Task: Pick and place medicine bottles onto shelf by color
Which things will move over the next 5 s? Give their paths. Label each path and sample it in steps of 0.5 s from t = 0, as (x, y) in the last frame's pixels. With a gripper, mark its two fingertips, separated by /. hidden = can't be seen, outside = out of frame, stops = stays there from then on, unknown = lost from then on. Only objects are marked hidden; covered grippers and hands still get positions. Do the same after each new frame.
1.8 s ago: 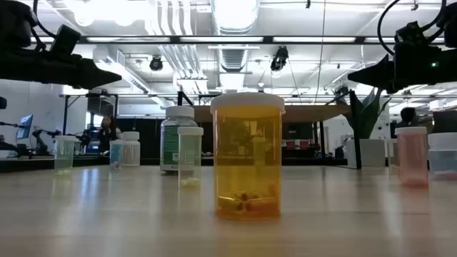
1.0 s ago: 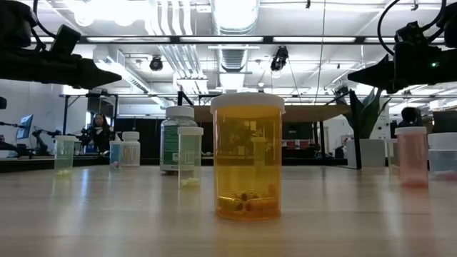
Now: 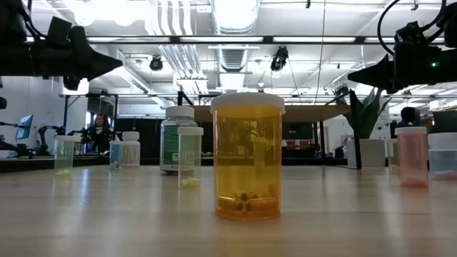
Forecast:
clear bottle with green label: (179, 141) (179, 141) (179, 141) (179, 141) (179, 141) (178, 141) (178, 141) (178, 141) (175, 141) (178, 149) (173, 153)
robot's left gripper: (123, 71)/(123, 71) (131, 47)/(131, 47) (153, 49)/(153, 49) (178, 65)/(172, 56) (187, 100)/(178, 98) (192, 114)/(182, 114) (185, 104)/(177, 101) (188, 112)/(179, 108) (185, 118)/(174, 115) (199, 83)/(199, 82) (167, 88)/(167, 88)

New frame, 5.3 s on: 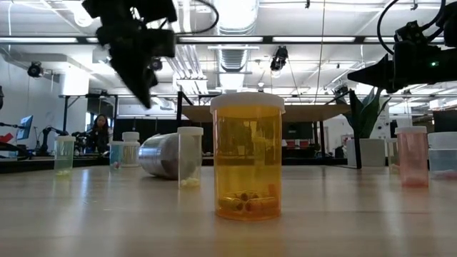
clear bottle with green label: (169, 156) (166, 156) (177, 156) (177, 152) (178, 156) (179, 156) (179, 156) (180, 156) (178, 134) (176, 97) (160, 86)
robot's left gripper: (145, 110)/(143, 107) (158, 132)/(138, 134) (163, 150)/(140, 155) (164, 150)/(142, 154) (164, 134)/(143, 134) (153, 137)/(125, 136) (170, 140)/(136, 145) (169, 159)/(142, 168) (167, 153)/(149, 159) (152, 104)/(141, 98) (129, 97)/(123, 82)

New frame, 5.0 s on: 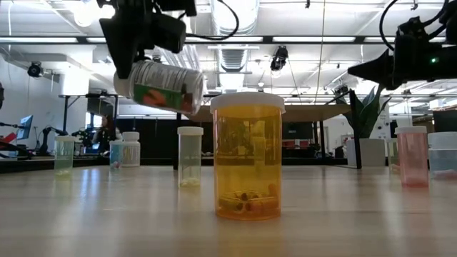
clear bottle with green label: (160, 86) (174, 91) (189, 86) (201, 74) (214, 61) (221, 52) (233, 42) (254, 32) (263, 21) stops
robot's left gripper: (129, 97)/(123, 82) (143, 104)/(142, 86) (161, 101)/(159, 87) (164, 93)/(162, 73) (178, 79)/(182, 54) (183, 72)/(187, 44) (193, 56)/(188, 22) outside (239, 2)/outside (249, 7)/outside (254, 7)/outside
robot's right gripper: (348, 79)/(348, 79) (342, 48)/(341, 49) (306, 29)/(302, 45) (258, 26)/(254, 48) (233, 46)/(234, 46) (222, 83)/(221, 70) (242, 67)/(241, 61) (249, 33)/(251, 45) (252, 19)/(250, 38) (253, 14)/(251, 33) (254, 12)/(250, 33)

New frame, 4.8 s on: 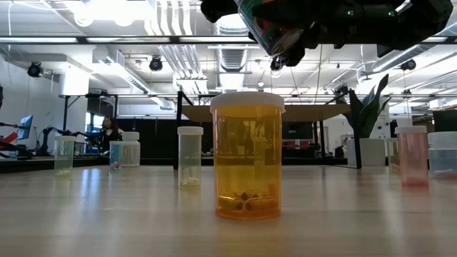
clear bottle with green label: (266, 16) (261, 21) (228, 18) (215, 77) (211, 88) (209, 93) stops
robot's left gripper: (255, 9)/outside (250, 9)/outside (222, 11)/(220, 2) (210, 65)/(213, 62) (211, 81)/(213, 79) (206, 82)/(209, 80) (206, 82)/(209, 80) (207, 83)/(211, 81) (208, 83)/(212, 80) (207, 82)/(212, 78) (204, 70)/(208, 67)
robot's right gripper: (254, 12)/(250, 32) (252, 17)/(250, 40) (257, 55)/(259, 70) (263, 60)/(263, 62) stops

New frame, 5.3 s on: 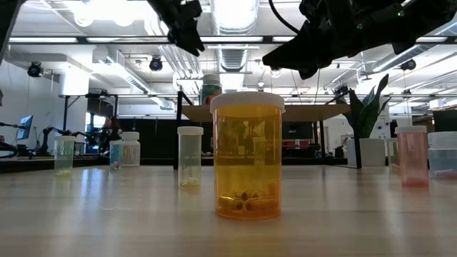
small translucent pill vial: (259, 153) (259, 153) (259, 153) (259, 153) (259, 153) (258, 153) (250, 121) (237, 89) (233, 93) (232, 101) (231, 101)
robot's left gripper: (197, 53)/(201, 49) (187, 40)/(186, 37) (172, 37)/(171, 37) (144, 13)/(144, 13) (141, 16)/(140, 15) (141, 17)/(141, 16) stops
robot's right gripper: (263, 59)/(263, 59) (263, 59)/(263, 59) (263, 62)/(263, 63) (275, 96)/(276, 100) (260, 131)/(265, 133) (256, 141)/(258, 141) (250, 118)/(252, 120) (229, 60)/(233, 62) (235, 93)/(239, 94) (238, 97)/(243, 98) (236, 95)/(246, 98)

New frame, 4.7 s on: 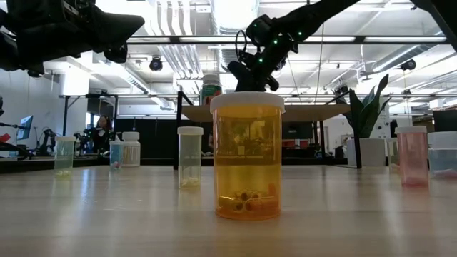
white medicine bottle: (131, 149) (131, 149) (131, 149) (131, 149) (131, 149) (131, 149) (131, 149) (130, 149) (129, 149) (127, 149) (114, 108)
robot's left gripper: (142, 19)/(142, 18) (142, 20)/(142, 19) (143, 21)/(143, 21) (154, 20)/(153, 20) (168, 52)/(168, 52) (165, 62)/(165, 62) (151, 86)/(151, 86) (135, 114)/(139, 114) (124, 130)/(132, 132) (126, 137)/(131, 138) (108, 103)/(111, 102)
robot's right gripper: (238, 98)/(244, 99) (237, 85)/(248, 88) (253, 58)/(256, 59) (259, 47)/(259, 47) (267, 37)/(267, 37) (265, 44)/(265, 44) (265, 43)/(265, 43) (267, 46)/(267, 47) stops

